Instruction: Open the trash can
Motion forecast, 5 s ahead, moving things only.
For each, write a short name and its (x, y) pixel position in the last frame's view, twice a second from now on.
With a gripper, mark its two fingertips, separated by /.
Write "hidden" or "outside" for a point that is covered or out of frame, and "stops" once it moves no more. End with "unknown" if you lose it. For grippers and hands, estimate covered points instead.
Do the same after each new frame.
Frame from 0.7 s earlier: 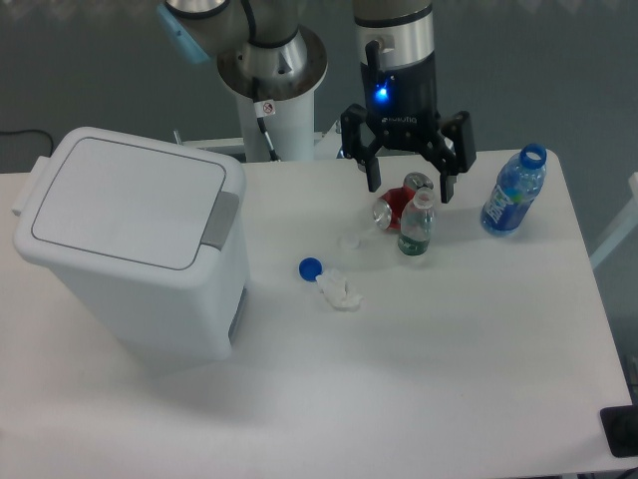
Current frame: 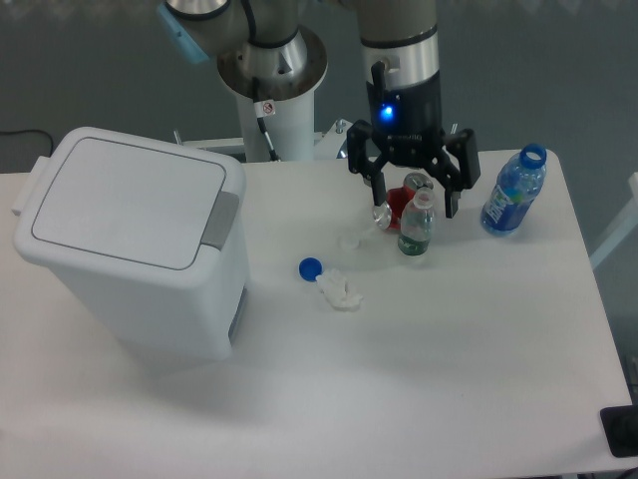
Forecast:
white trash can lid: (129, 203) (129, 203) (129, 203) (129, 203) (129, 203) (129, 203) (129, 203) (129, 203) (129, 203) (129, 203) (111, 184)
gripper: (451, 213)/(385, 202) (441, 221)/(374, 210) (424, 224)/(351, 219) (388, 223)/(314, 221) (347, 228)/(273, 228) (306, 235)/(232, 231) (297, 238)/(224, 231) stops

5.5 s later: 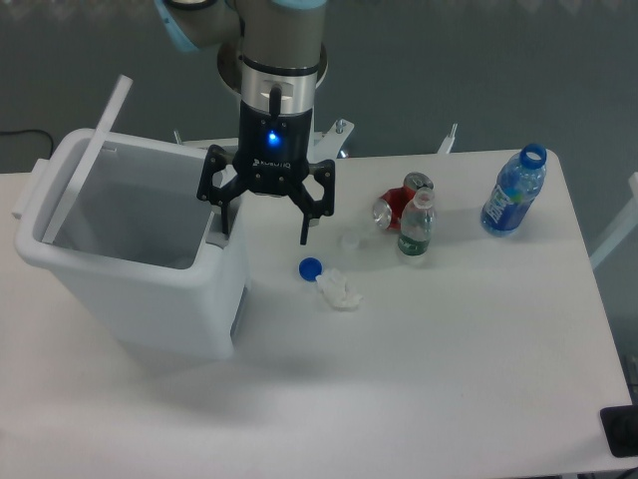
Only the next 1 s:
white trash can lid: (88, 160) (46, 146) (45, 146)
gripper: (301, 240)/(230, 232) (305, 234)/(232, 225) (362, 228)/(287, 218)

